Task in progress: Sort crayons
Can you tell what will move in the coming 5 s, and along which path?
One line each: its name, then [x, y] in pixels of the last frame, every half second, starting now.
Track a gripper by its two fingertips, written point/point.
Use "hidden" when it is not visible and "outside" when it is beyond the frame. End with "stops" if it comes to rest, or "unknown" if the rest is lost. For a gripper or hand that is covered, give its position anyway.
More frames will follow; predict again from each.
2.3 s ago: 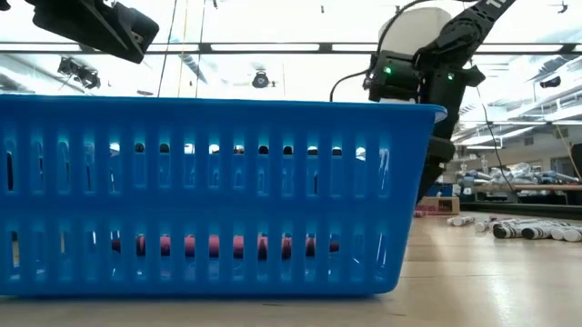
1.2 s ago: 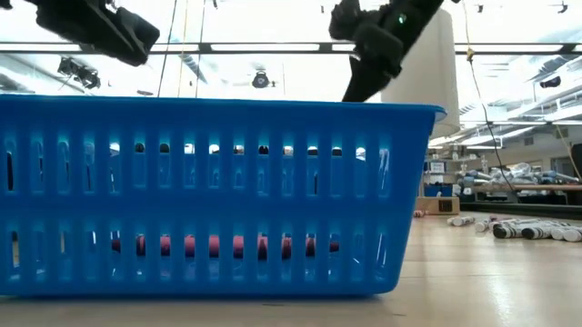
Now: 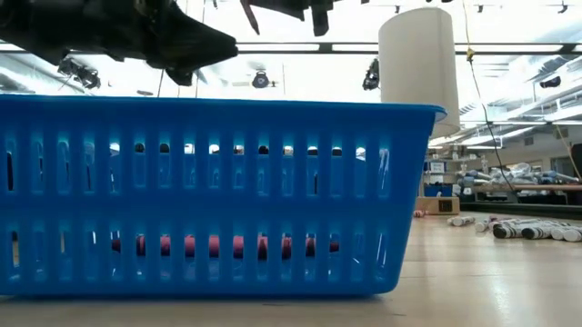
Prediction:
pink crayon: [247, 9] [247, 4] hidden hidden hidden [247, 13] [245, 23] [242, 32] [240, 38] hidden [187, 270]
robot's left gripper: [236, 49]/[233, 41] [246, 33]/[244, 24] [264, 22]/[262, 6] [264, 16]/[263, 8] [263, 14]/[263, 11] [263, 26]/[263, 23] [241, 30]/[238, 24] [234, 42]/[229, 33] [225, 145]/[219, 139] [190, 169]/[175, 160] [196, 149]/[165, 134]
robot's right gripper: outside outside outside outside outside/[246, 1] [262, 9]/[268, 18] [317, 45]/[323, 49] [331, 50]/[337, 55] [334, 35]/[340, 42] [333, 32]/[339, 39] [377, 88]/[381, 90]

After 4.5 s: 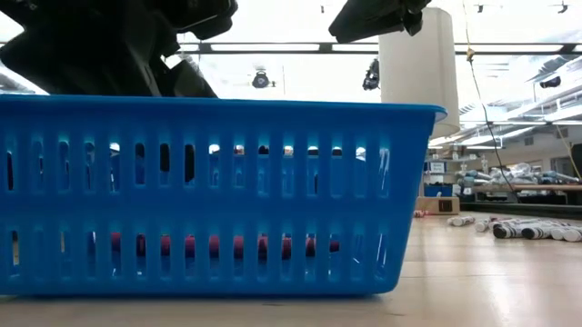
salmon crayon: [418, 214] [418, 214] [418, 214] [418, 214] [418, 214] [418, 214] [418, 214] [418, 214] hidden hidden [275, 81]
robot's left gripper: [191, 169]/[174, 160] [197, 143]/[167, 128] [226, 73]/[202, 64] [240, 95]/[220, 92] [210, 102]/[189, 100] [180, 103]/[162, 100] [163, 106]/[146, 101] [163, 105]/[147, 99] [123, 71]/[100, 60] [108, 73]/[82, 61] [109, 74]/[83, 63]
robot's right gripper: [333, 32]/[339, 39] [380, 90]/[384, 92] [399, 138]/[403, 137] [402, 184]/[405, 181] [384, 195]/[387, 192] [387, 201]/[389, 199] [402, 217]/[403, 216] [404, 217]/[404, 217] [371, 183]/[371, 183] [327, 113]/[327, 114] [279, 72]/[279, 73]

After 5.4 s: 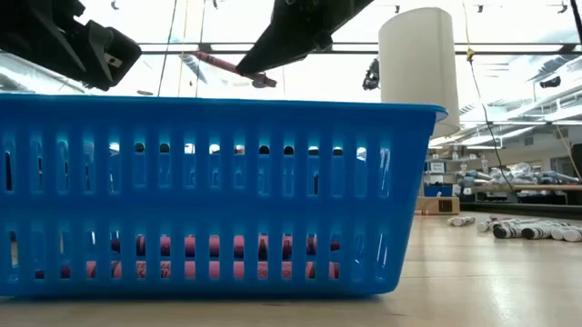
salmon crayon: [232, 68] [227, 74] [247, 96] hidden hidden hidden hidden hidden hidden hidden hidden
robot's left gripper: [108, 84]/[84, 75] [111, 85]/[87, 75] [119, 84]/[97, 76] [118, 86]/[97, 77] stops
robot's right gripper: [243, 69]/[243, 69] [240, 77]/[240, 77] [258, 109]/[257, 108] [249, 169]/[248, 168] [259, 167]/[255, 161] [314, 125]/[313, 120] [369, 145]/[368, 139] [367, 128]/[367, 124] [383, 140]/[382, 137] [406, 162]/[406, 159] [409, 172]/[409, 169]

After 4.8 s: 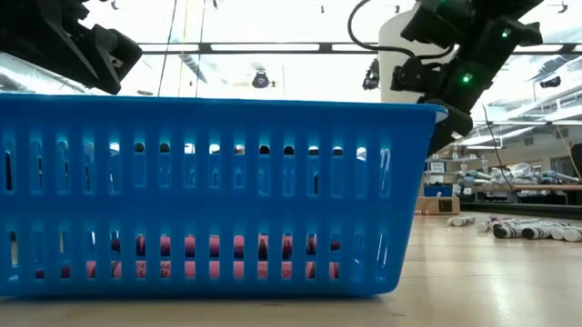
pink crayon: [491, 220] [491, 220] [491, 220] [491, 220] [491, 220] [491, 220] [491, 220] [491, 220] [447, 181] [376, 136] [301, 92]
white crayon: [463, 221] [463, 221] [463, 221] [463, 221] [463, 221] [463, 221] [463, 221] [462, 221] [435, 220] stops
robot's left gripper: [117, 89]/[95, 81] [117, 89]/[95, 81] [121, 87]/[100, 80] [124, 82]/[103, 74] [124, 81]/[103, 74] [125, 80]/[103, 72] [124, 80]/[103, 73] [124, 81]/[102, 74] [120, 85]/[98, 78] [114, 85]/[92, 78] [122, 80]/[101, 73]
robot's right gripper: [405, 166]/[405, 163] [414, 175]/[415, 173] [410, 162]/[408, 163] [467, 182]/[461, 178] [504, 189]/[497, 186] [500, 208]/[486, 205] [503, 219]/[490, 218] [498, 223]/[496, 223] [462, 187]/[459, 187] [370, 108]/[367, 109] [328, 108]/[325, 110]

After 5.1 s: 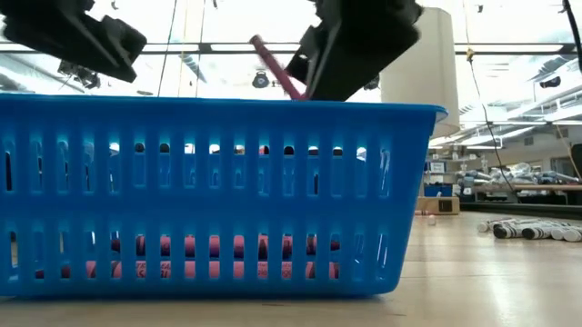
pink crayon: [286, 84] [252, 187] [249, 258] stops
robot's left gripper: [135, 77]/[117, 71] [190, 105]/[184, 100] [228, 125]/[226, 118] [268, 143]/[273, 136] [308, 163]/[318, 159] [319, 205]/[330, 205] [320, 214]/[331, 215] [321, 215]/[325, 216] [323, 215]/[324, 215] [324, 198]/[325, 197] [318, 182]/[319, 183]
robot's right gripper: [315, 113]/[312, 115] [312, 106]/[303, 115] [364, 106]/[357, 110] [406, 140]/[403, 139] [424, 142]/[422, 142] [422, 150]/[419, 150] [418, 148]/[415, 148] stops

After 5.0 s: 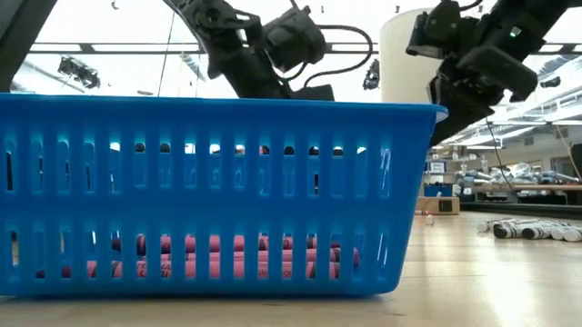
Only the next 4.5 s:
gray crayon: hidden hidden [251, 85] [91, 1] hidden hidden hidden hidden hidden hidden
robot's left gripper: [318, 182]/[319, 183] [278, 154]/[279, 154] [252, 84]/[252, 84] outside outside outside outside [72, 93]/[53, 94] [145, 99]/[137, 109] [150, 99]/[145, 108]
robot's right gripper: [416, 149]/[415, 148] [410, 137]/[409, 132] [400, 125]/[400, 121] [394, 124]/[392, 119] [393, 119]/[390, 115] [393, 117]/[390, 113] [387, 111]/[385, 106] [345, 101]/[346, 97] [340, 115]/[340, 112] [368, 141]/[367, 138]

